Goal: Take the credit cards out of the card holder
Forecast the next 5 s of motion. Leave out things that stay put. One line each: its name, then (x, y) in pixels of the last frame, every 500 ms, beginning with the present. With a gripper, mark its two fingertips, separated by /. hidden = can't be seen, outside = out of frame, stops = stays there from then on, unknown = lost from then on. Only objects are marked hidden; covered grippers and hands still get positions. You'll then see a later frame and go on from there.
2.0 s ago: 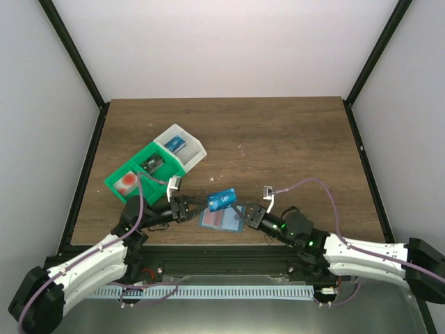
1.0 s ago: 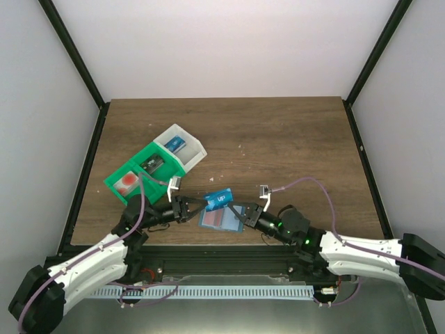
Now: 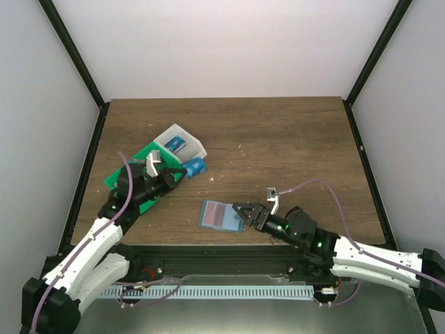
blue VIP card: (194, 167) (170, 147) (166, 131) (163, 137) (168, 144) (170, 142) stops
robot's left gripper: (184, 169)/(184, 169) (162, 146)/(162, 146) (159, 131)/(159, 131) (157, 136)/(157, 136) (162, 140)/(162, 140) (164, 139)/(164, 139) (166, 134)/(166, 134) (164, 136)/(164, 136) (162, 138)/(163, 136) (155, 139)/(162, 130) (149, 136)/(166, 122)
robot's right gripper: (239, 195)/(244, 201) (241, 197)/(249, 202) (246, 194)/(253, 199) (243, 194)/(252, 199) (241, 194)/(251, 200) (244, 192)/(254, 198) (246, 191)/(256, 197) (246, 191)/(257, 197) (245, 191)/(257, 197) (245, 191)/(257, 197) (244, 192)/(261, 196)

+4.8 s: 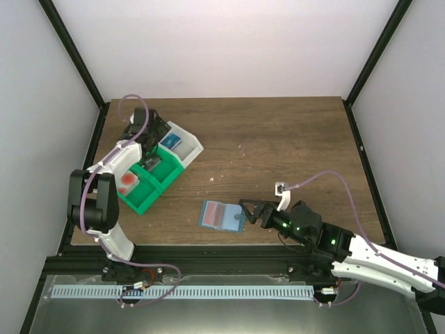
robot's left gripper: (148, 137)/(162, 123) (159, 142)/(175, 133) (177, 178)/(190, 174) (188, 200)/(199, 196) (191, 212)/(200, 205) (193, 210)/(201, 204) (198, 209)/(205, 203) (204, 213)/(211, 207) (204, 213)/(211, 208) (206, 216)/(213, 210) (214, 216)/(221, 210)
robot's right gripper: (245, 190)/(259, 194) (243, 197)/(261, 200) (231, 207)/(240, 208) (217, 207)/(225, 208) (214, 210)/(222, 211) (219, 213)/(222, 213) (222, 214)/(222, 214) (218, 215)/(218, 215) (216, 216)/(217, 216) (215, 215)/(219, 215) (228, 208)/(232, 209)

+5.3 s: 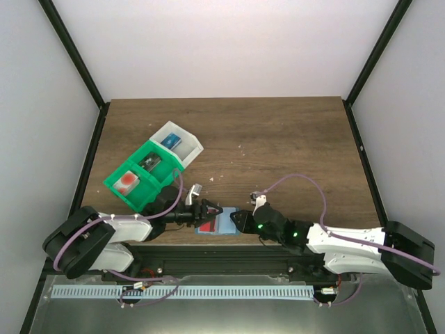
robot's left gripper: (216, 214)/(223, 208) (221, 215)/(228, 210) (216, 213)/(225, 208) (203, 211)/(209, 208) (201, 215)/(201, 215) stops
robot's right gripper: (234, 205)/(238, 206) (234, 205)/(238, 206) (230, 208)/(234, 209) (210, 209)/(215, 209) (211, 214)/(215, 214) (215, 215)/(219, 215) (217, 214)/(220, 214) (217, 213)/(219, 214) (219, 214)/(219, 214) (223, 215)/(223, 215) (225, 215)/(225, 215)

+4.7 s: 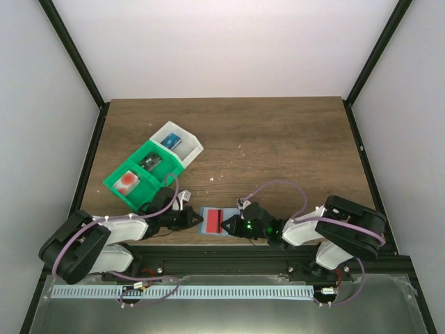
red and white card: (215, 221) (217, 221) (218, 221) (219, 220) (223, 219) (230, 213) (229, 202) (227, 201) (223, 202) (217, 196) (215, 199)
robot's left gripper: (202, 218)/(202, 218) (204, 217)/(204, 217) (211, 220)/(211, 220) (212, 220)/(212, 220) (212, 220)/(212, 220) (210, 216)/(213, 215) (206, 192)/(211, 195) (200, 190)/(206, 200) (205, 195)/(210, 206) (207, 196)/(211, 208) (207, 199)/(207, 199)
robot's right gripper: (223, 215)/(223, 215) (226, 215)/(226, 215) (226, 215)/(226, 215) (226, 214)/(227, 214) (229, 213)/(229, 213) (240, 207)/(240, 207) (236, 196)/(236, 196) (237, 192)/(237, 192) (230, 195)/(230, 195) (225, 186)/(225, 186) (222, 184)/(222, 187)

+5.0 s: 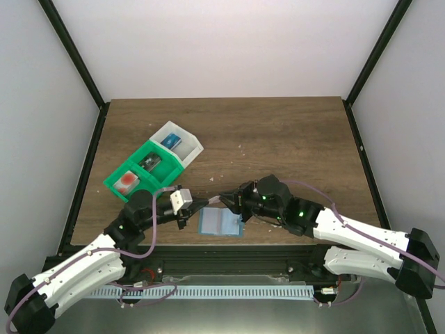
red and white card: (215, 200) (210, 184) (173, 157) (141, 161) (129, 176) (126, 181) stops
robot's left gripper: (207, 199)/(207, 199) (199, 185)/(199, 185) (164, 157)/(164, 157) (132, 163)/(132, 163) (111, 173)/(111, 173) (113, 177)/(113, 177) (116, 175)/(116, 175) (117, 174)/(117, 174) (118, 174)/(118, 174) (116, 178)/(117, 176) (108, 180)/(116, 170)
robot's right gripper: (222, 184)/(222, 187) (232, 171)/(230, 196) (233, 183)/(235, 206) (237, 186)/(239, 209) (243, 183)/(243, 206) (244, 183)/(244, 206) stops

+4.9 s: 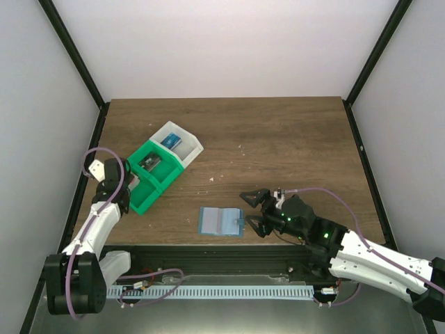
robot's left gripper: (109, 180)/(116, 171) (114, 171)/(133, 154) (157, 169)/(170, 165) (186, 196)/(195, 193) (190, 203)/(196, 200) (190, 207)/(196, 203) (191, 208)/(196, 204) (197, 213)/(203, 208) stops
robot's right gripper: (246, 184)/(247, 206) (243, 184)/(251, 200) (232, 196)/(249, 201) (224, 206)/(230, 206) (214, 208)/(220, 208) (214, 212)/(220, 213) (215, 213)/(218, 214) (215, 214)/(218, 215) (212, 212)/(218, 214) (213, 213)/(214, 213) (213, 213)/(213, 213)

